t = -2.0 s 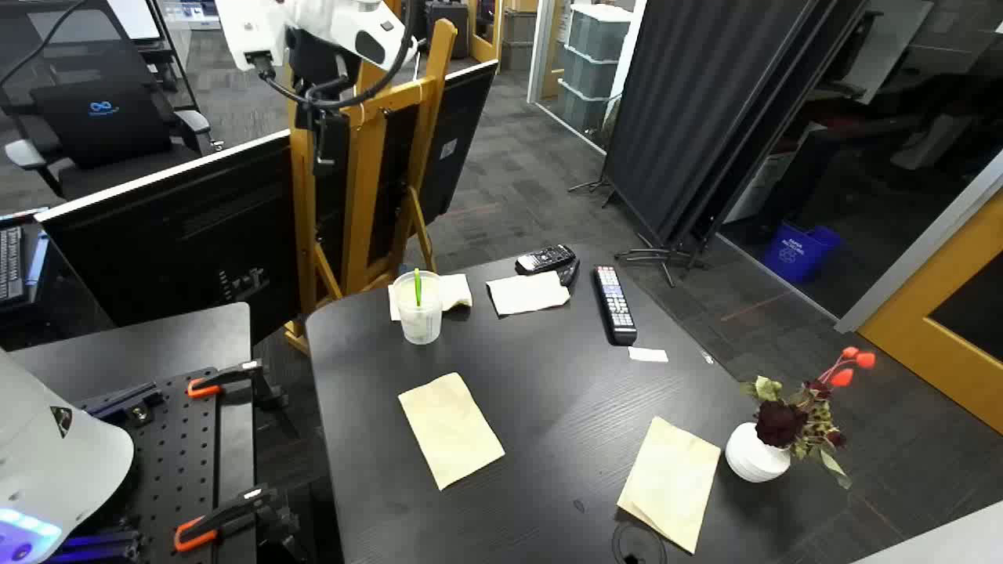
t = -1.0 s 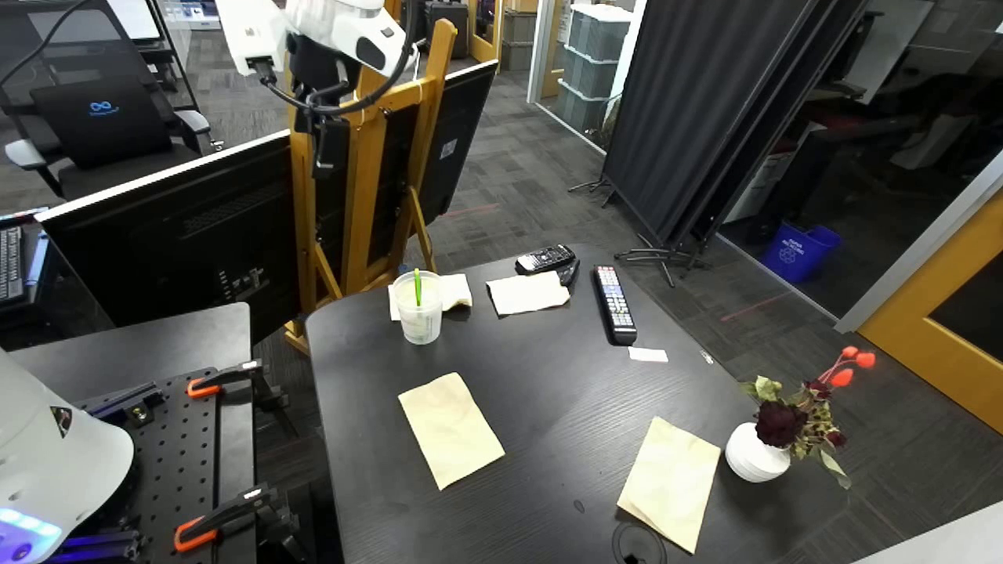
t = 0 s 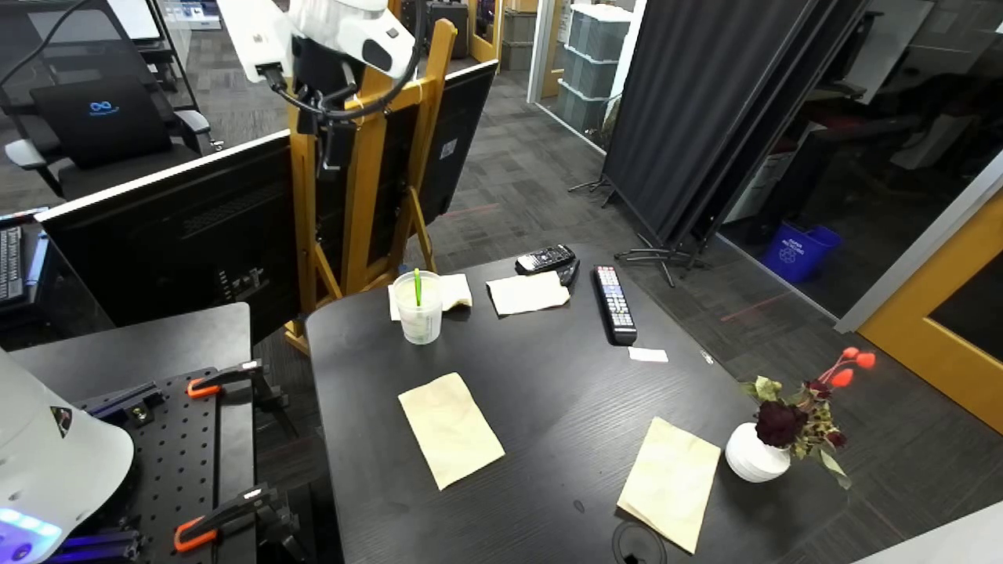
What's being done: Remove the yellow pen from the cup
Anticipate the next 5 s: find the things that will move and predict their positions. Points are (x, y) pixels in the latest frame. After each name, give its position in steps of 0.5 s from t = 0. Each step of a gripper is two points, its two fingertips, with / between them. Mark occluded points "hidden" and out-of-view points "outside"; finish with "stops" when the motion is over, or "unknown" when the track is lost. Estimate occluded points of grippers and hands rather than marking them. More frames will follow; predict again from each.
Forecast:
gripper: (328, 177)/(308, 134) (361, 187)/(335, 150) (403, 196)/(361, 165) (404, 206)/(353, 178) (406, 202)/(351, 177) (409, 216)/(349, 205) (405, 233)/(345, 226) (411, 232)/(352, 231) (415, 238)/(360, 251) (415, 240)/(360, 253) (425, 252)/(373, 268)

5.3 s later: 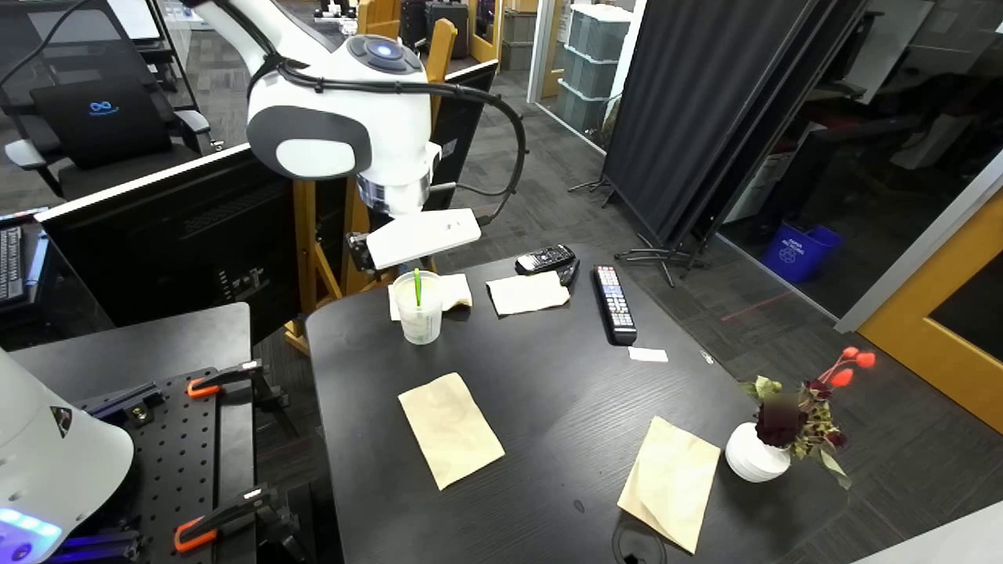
yellow-green pen: (418, 301) (418, 301) (418, 301) (419, 302) (424, 303) (432, 303) (443, 296) (459, 253) (470, 263) (471, 368) (463, 458)
gripper: (424, 263)/(381, 278) (423, 280)/(392, 290) (430, 284)/(404, 292) (432, 287)/(410, 293) (433, 289)/(413, 294) (427, 292)/(421, 294) (442, 274)/(436, 275) (457, 210)/(450, 213) (471, 229)/(463, 232) (477, 336)/(468, 338) (466, 431)/(457, 431)

